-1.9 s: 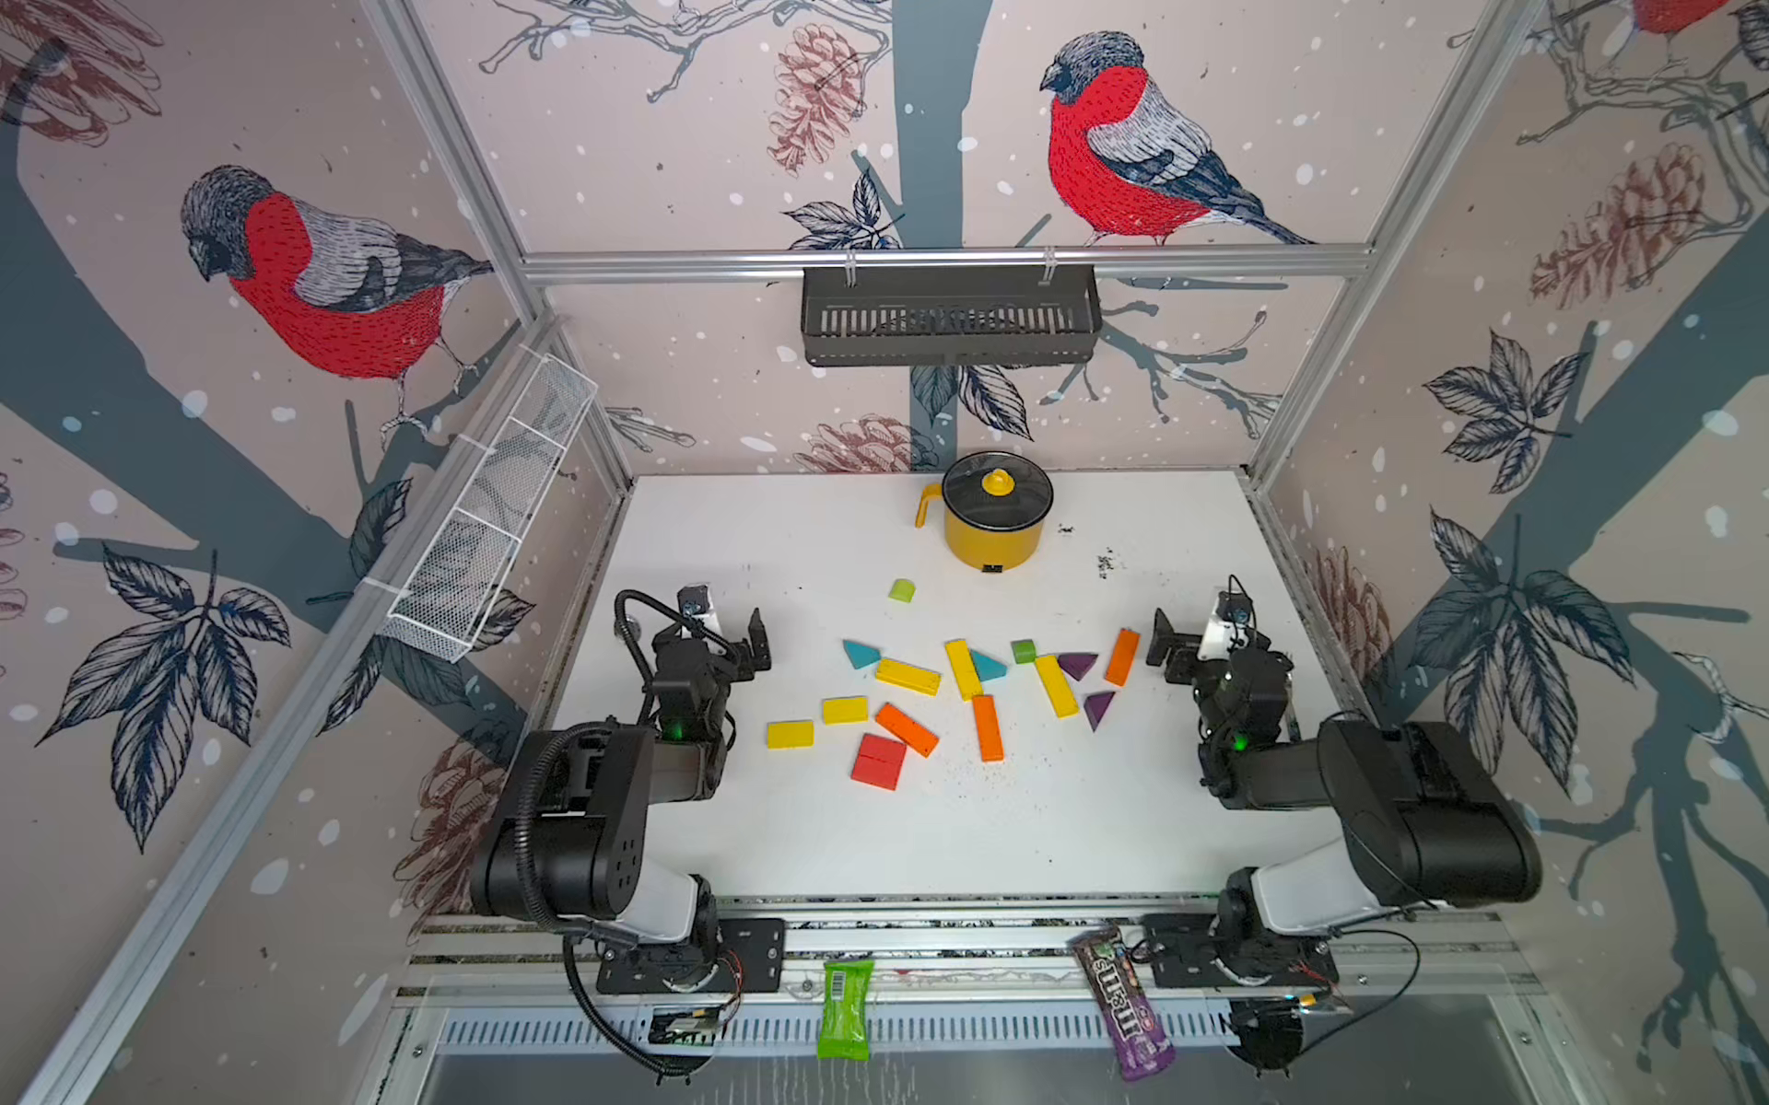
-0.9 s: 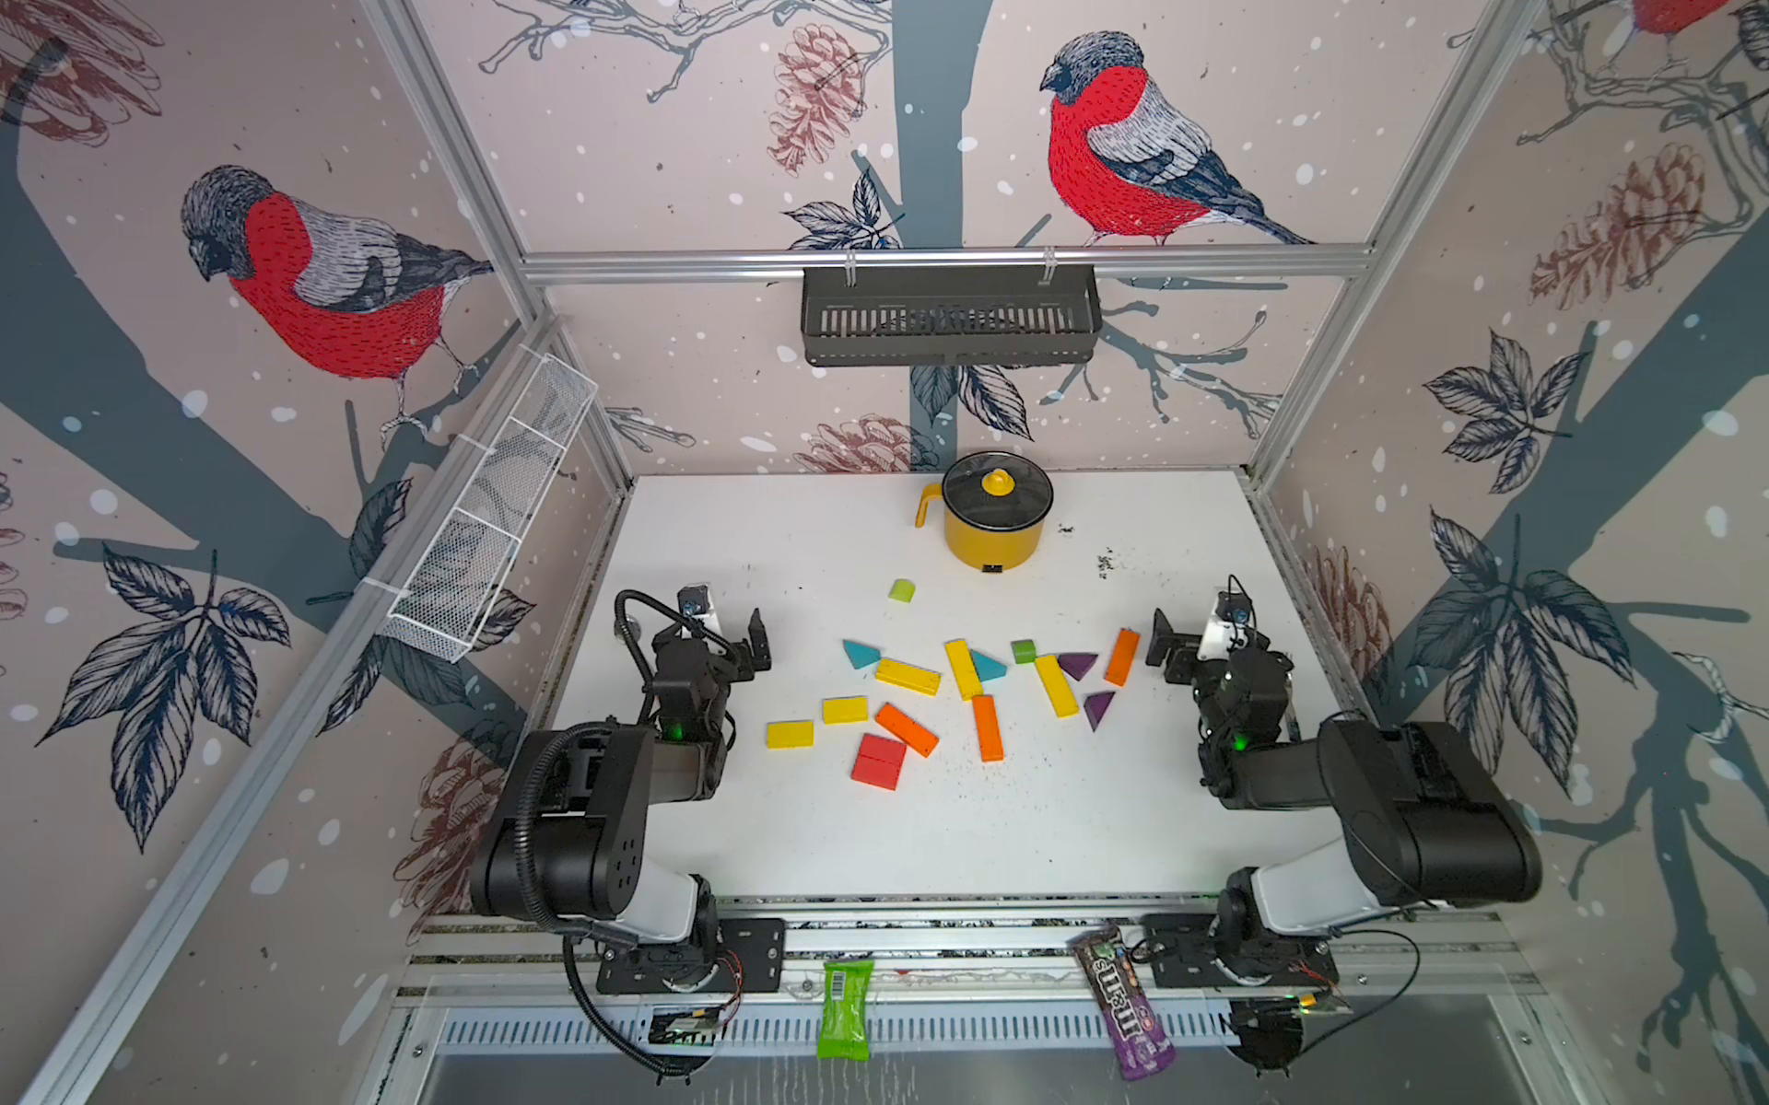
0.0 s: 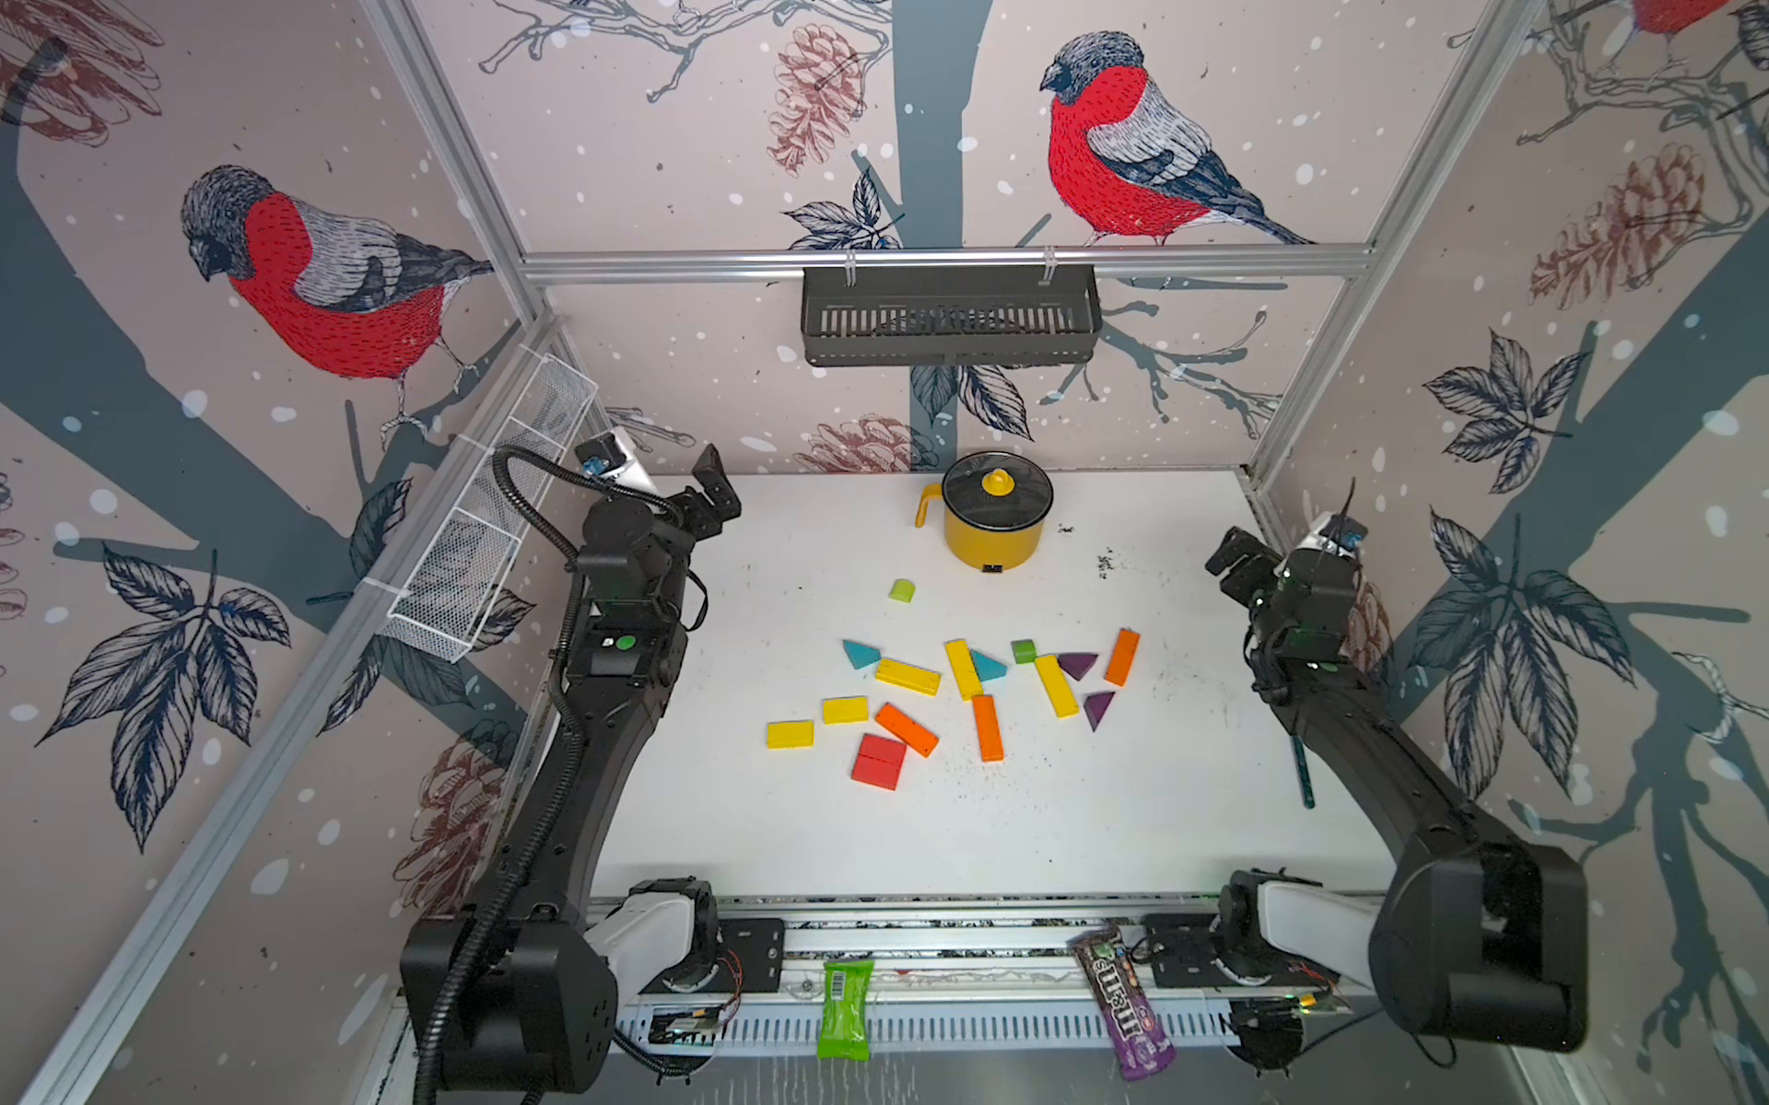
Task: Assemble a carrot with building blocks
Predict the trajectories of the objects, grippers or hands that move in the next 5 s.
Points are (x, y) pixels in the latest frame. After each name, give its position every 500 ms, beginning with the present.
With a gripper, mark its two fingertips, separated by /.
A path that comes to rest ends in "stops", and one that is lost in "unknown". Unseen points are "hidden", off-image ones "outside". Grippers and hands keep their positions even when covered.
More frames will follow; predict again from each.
robot's left gripper: (639, 475)/(712, 449) (667, 534)/(708, 492) (750, 560)/(774, 520) stops
robot's right gripper: (1228, 527)/(1286, 566) (1074, 555)/(1110, 561) (895, 642)/(921, 621) (850, 670)/(868, 649) (844, 678)/(862, 654) (846, 673)/(858, 658) (844, 636)/(856, 624) (848, 624)/(859, 614) (837, 633)/(850, 620) (832, 626)/(853, 606) (854, 592)/(882, 573)

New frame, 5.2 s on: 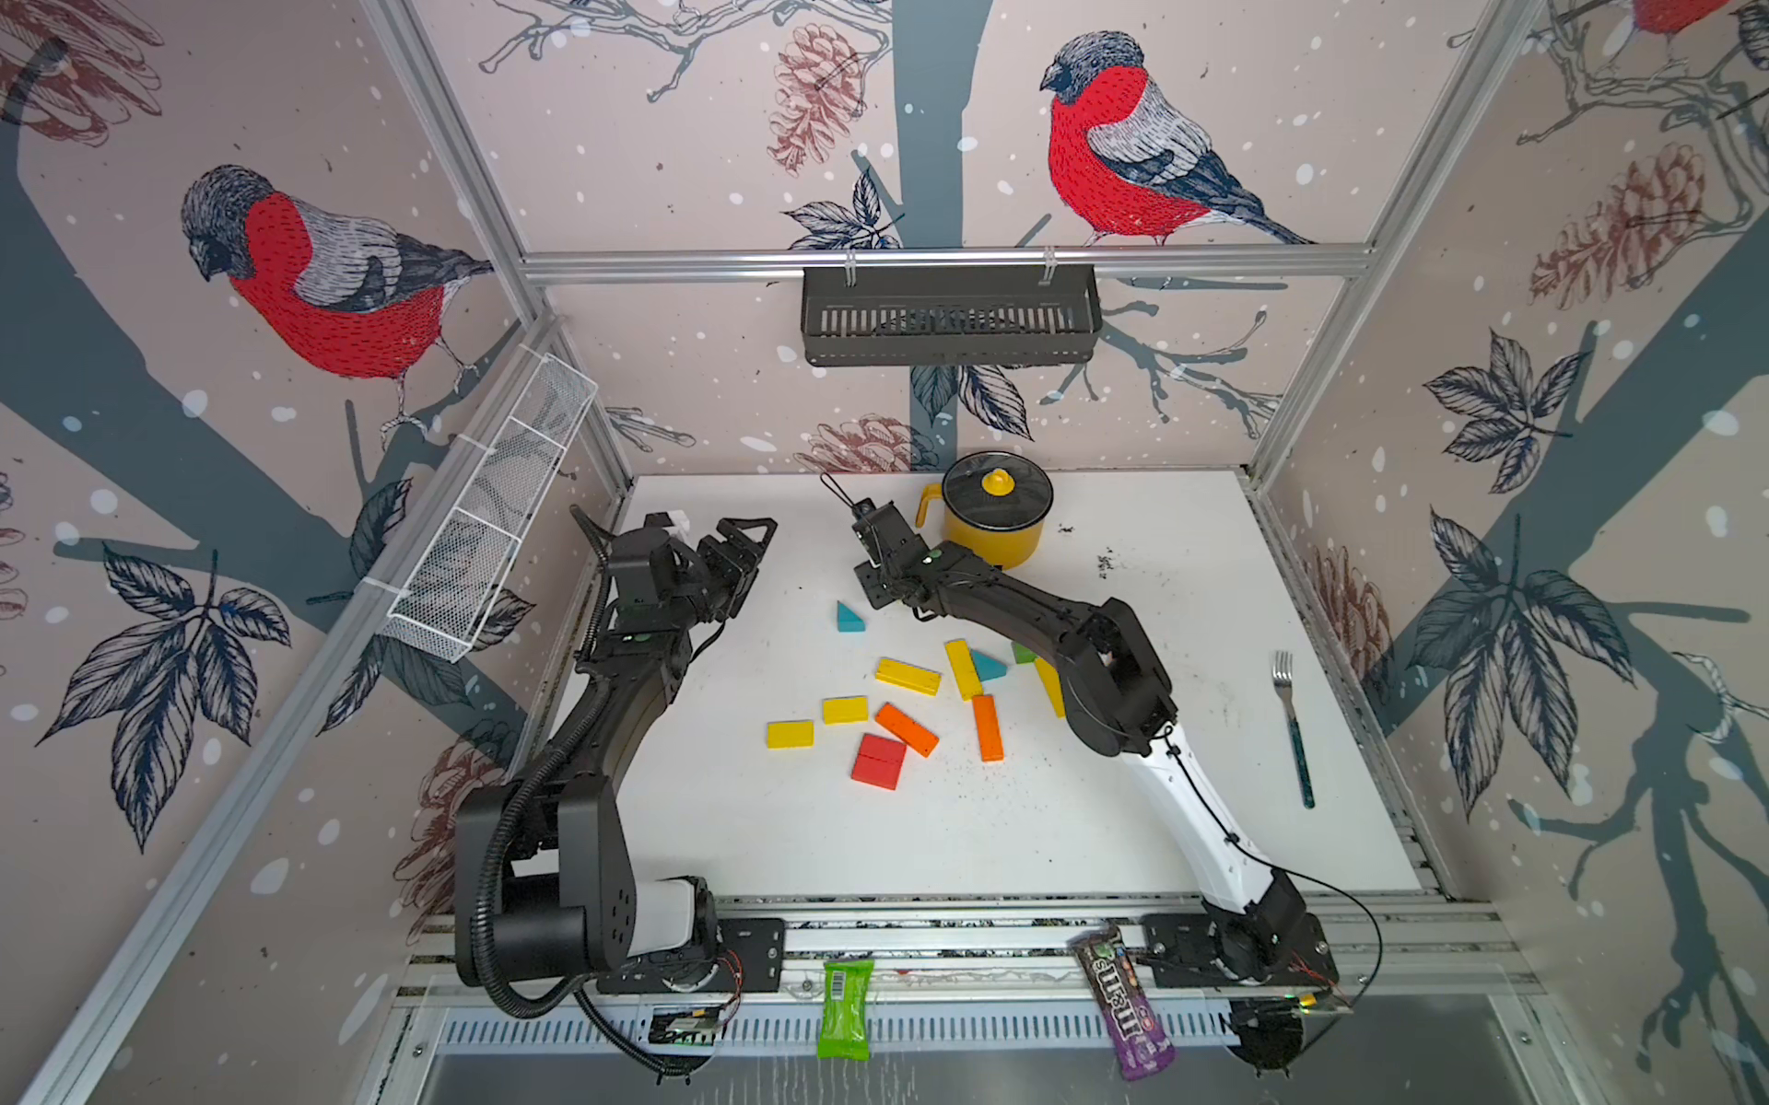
robot's right gripper: (866, 577)/(896, 562) (888, 583)/(918, 574) (892, 591)/(911, 585) (882, 612)/(901, 607) (882, 606)/(912, 600) (875, 626)/(906, 619) (888, 627)/(909, 621) (885, 619)/(905, 614) (867, 625)/(895, 619) (877, 623)/(901, 617) (884, 634)/(900, 624)

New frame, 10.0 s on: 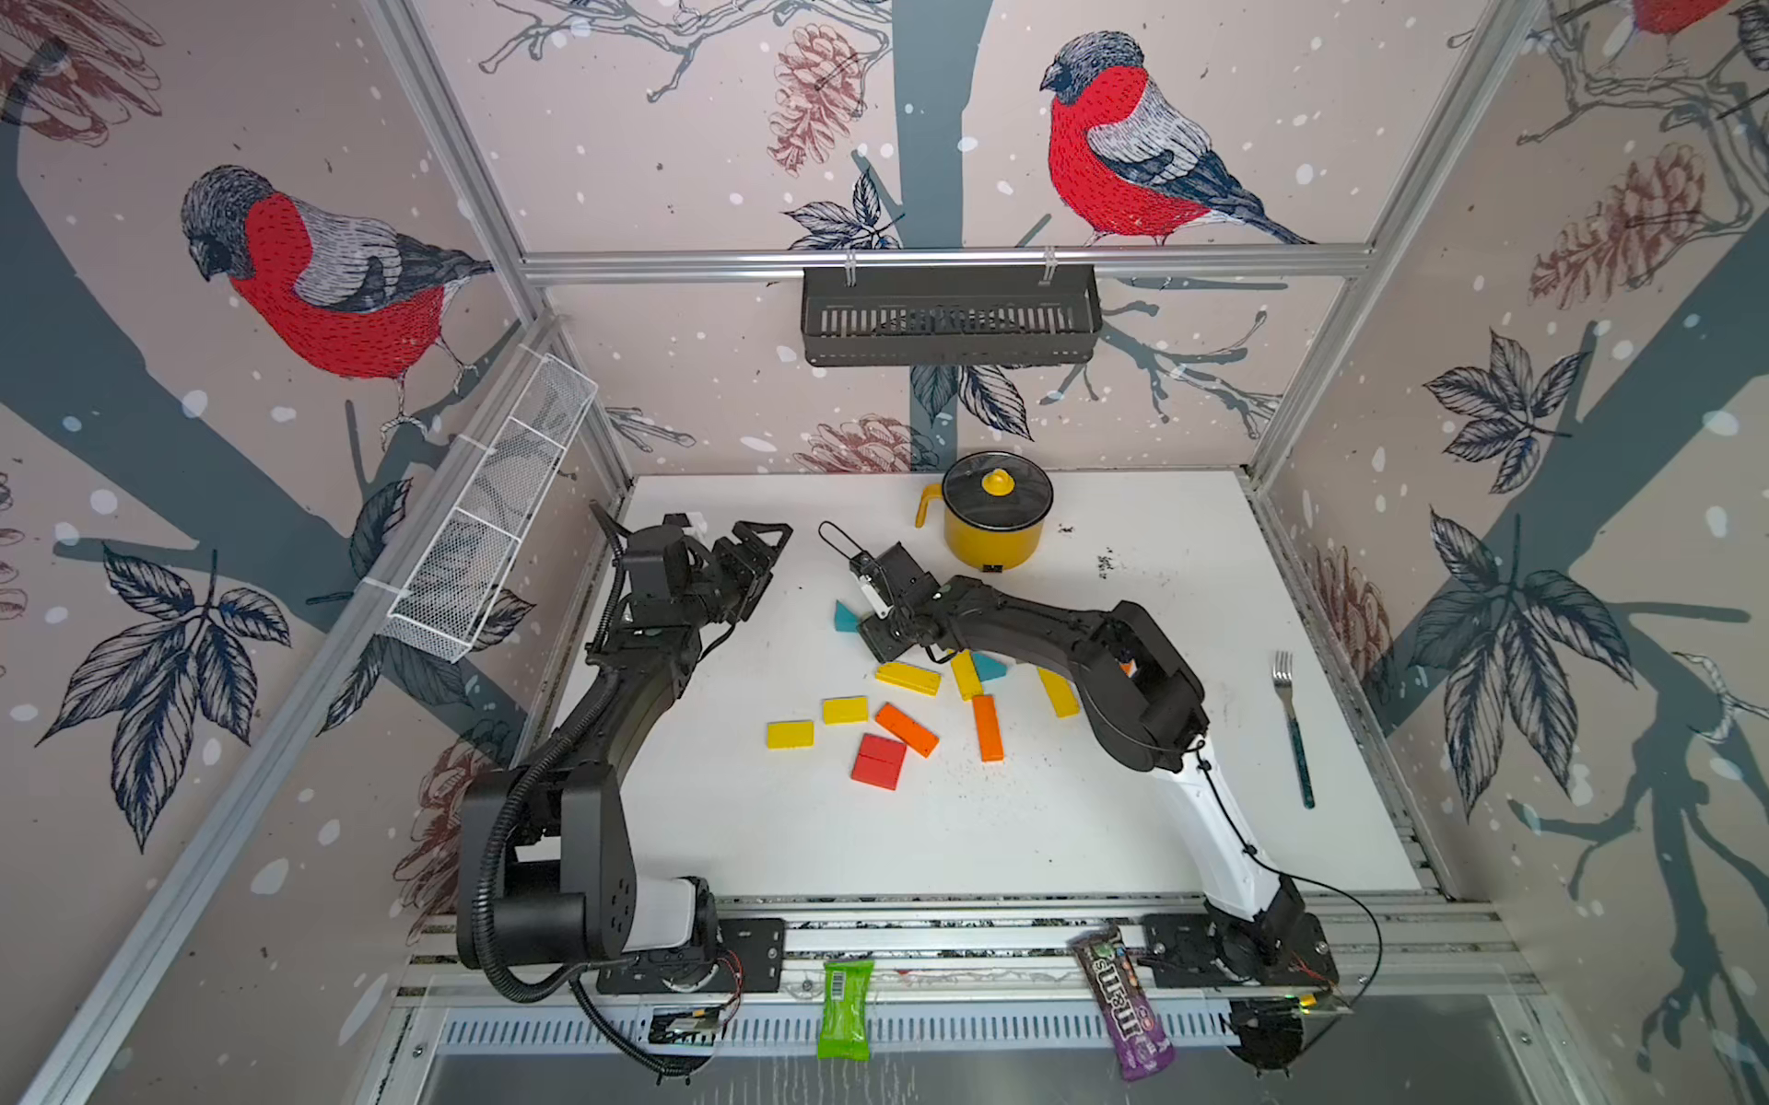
robot's left gripper: (770, 570)/(789, 529) (806, 572)/(828, 534) (815, 574)/(838, 537) (817, 575)/(841, 538) (819, 574)/(843, 538) (818, 574)/(843, 538) (819, 576)/(844, 540) (819, 576)/(844, 540) (841, 586)/(870, 552) (833, 593)/(860, 557) (807, 589)/(832, 551)
robot's right gripper: (867, 639)/(899, 617) (958, 624)/(1005, 609) (978, 657)/(1027, 641) (974, 667)/(1025, 649) (1017, 669)/(1065, 655) (985, 671)/(1028, 655) (985, 672)/(1016, 659) (987, 670)/(1012, 661) (984, 647)/(1009, 640) (912, 625)/(938, 617) (892, 627)/(917, 622)

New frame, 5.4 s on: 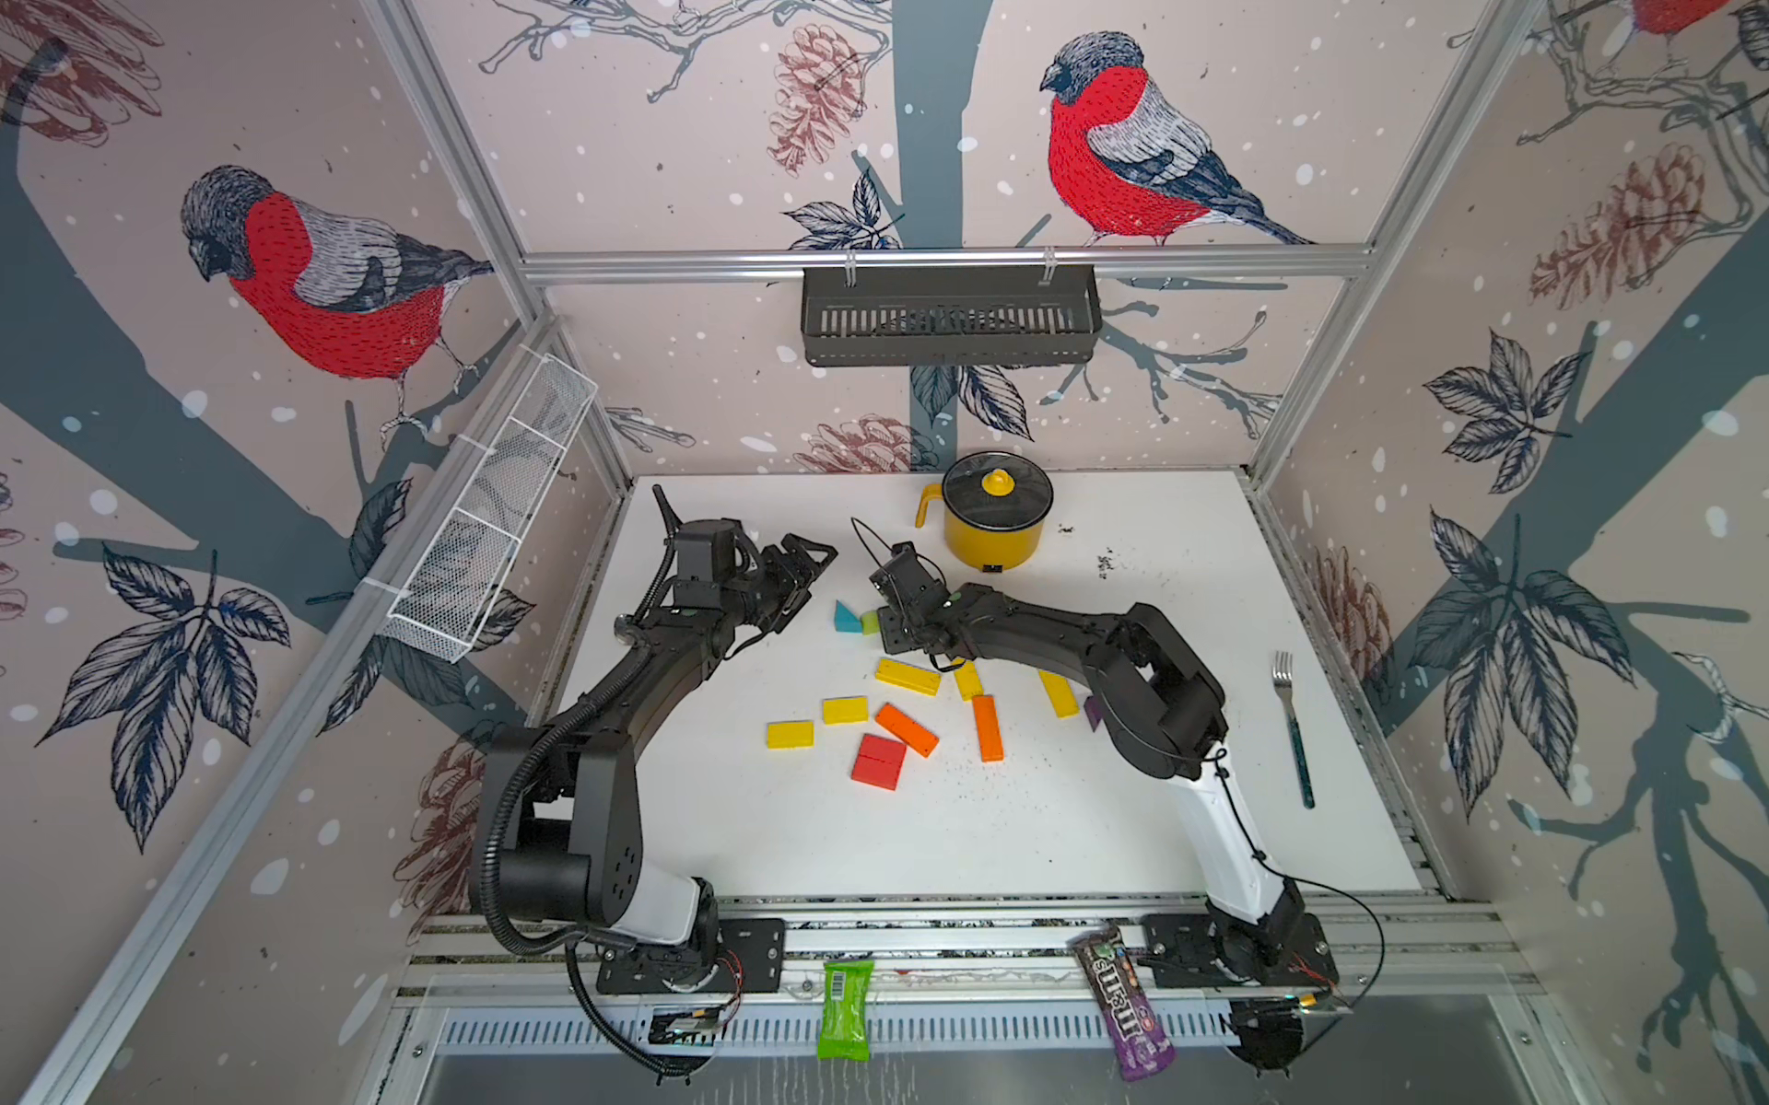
robot's right gripper: (887, 626)/(923, 619) (890, 625)/(923, 617) (903, 634)/(930, 621) (896, 637)/(922, 621) (894, 636)/(918, 621) (889, 635)/(911, 621) (891, 634)/(914, 619) (895, 634)/(920, 618) (895, 652)/(923, 629) (904, 694)/(921, 674) (882, 681)/(892, 666)

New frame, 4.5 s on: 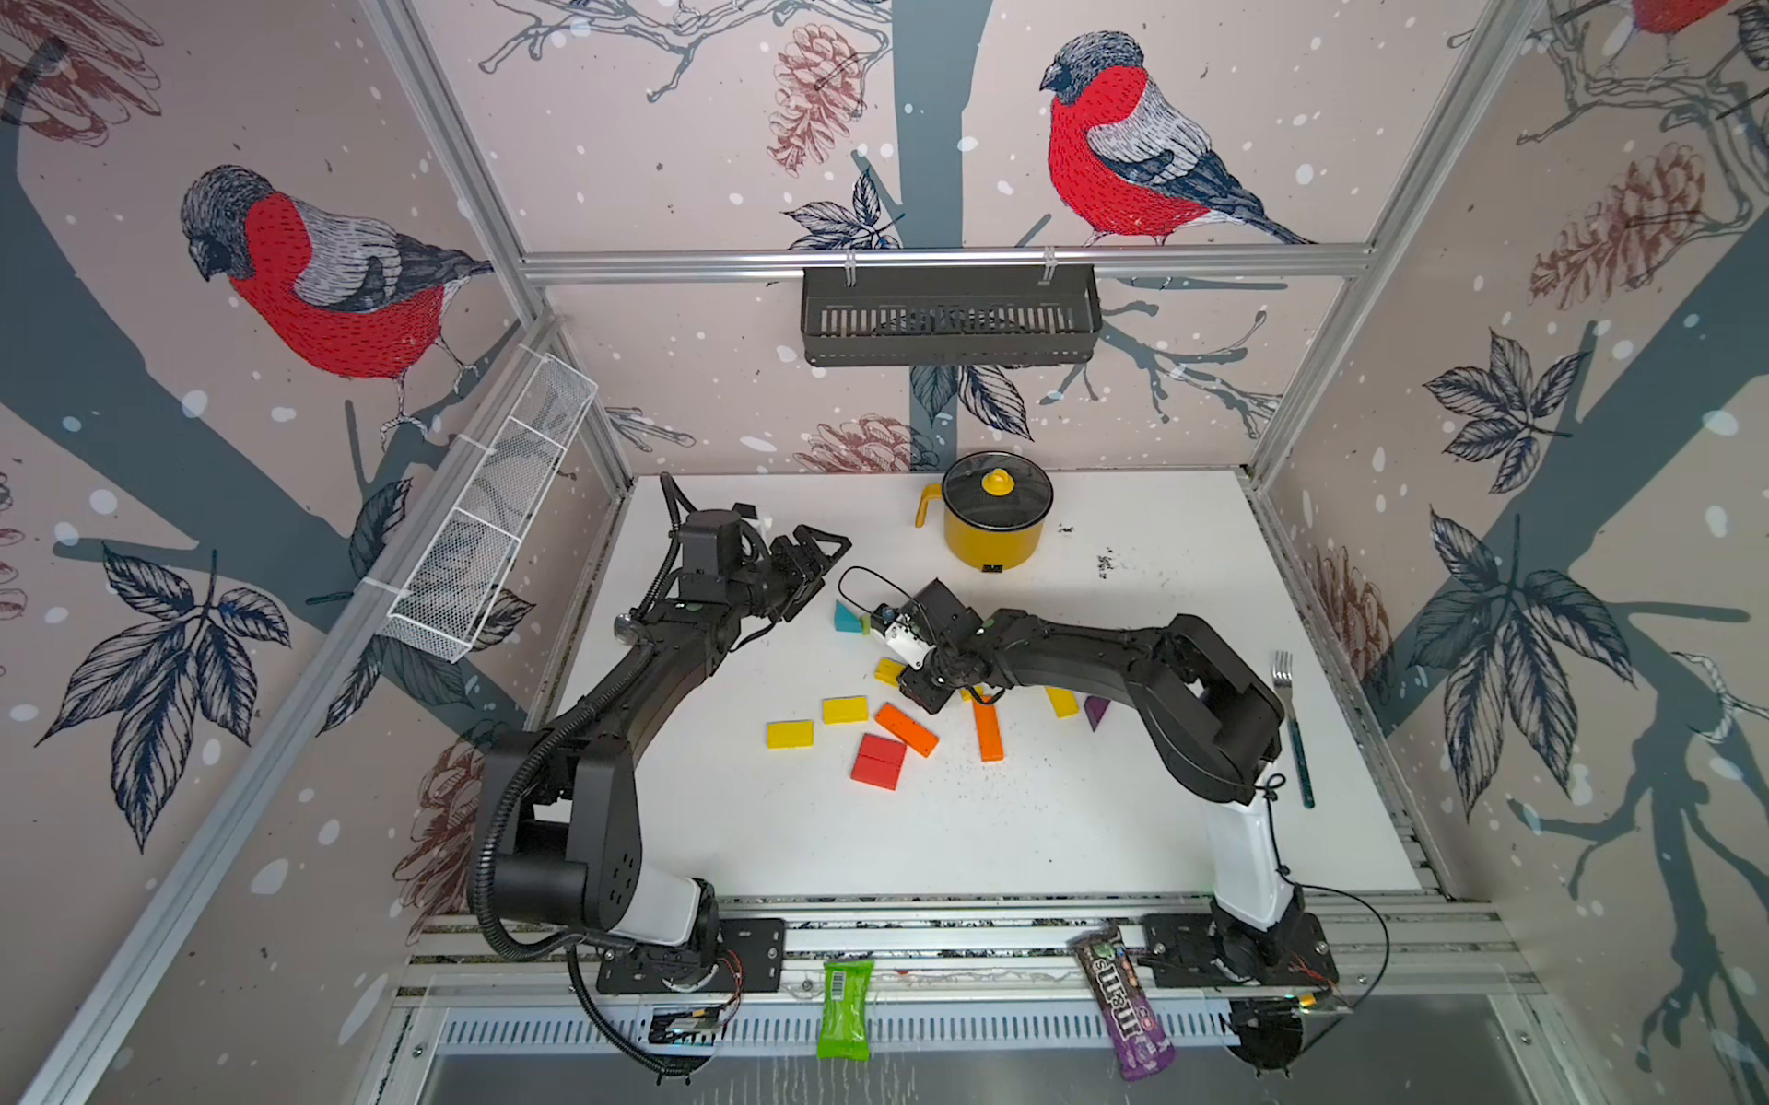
long yellow block: (907, 674) (879, 663) (871, 659) (870, 654) (868, 652) stops
robot's right gripper: (904, 694)/(921, 674) (882, 681)/(892, 665) (868, 672)/(876, 656) (867, 685)/(885, 652) (873, 679)/(910, 643) (878, 661)/(919, 630) (863, 664)/(912, 627) (858, 652)/(908, 615) (883, 662)/(933, 625) (883, 656)/(933, 621) (874, 650)/(925, 617)

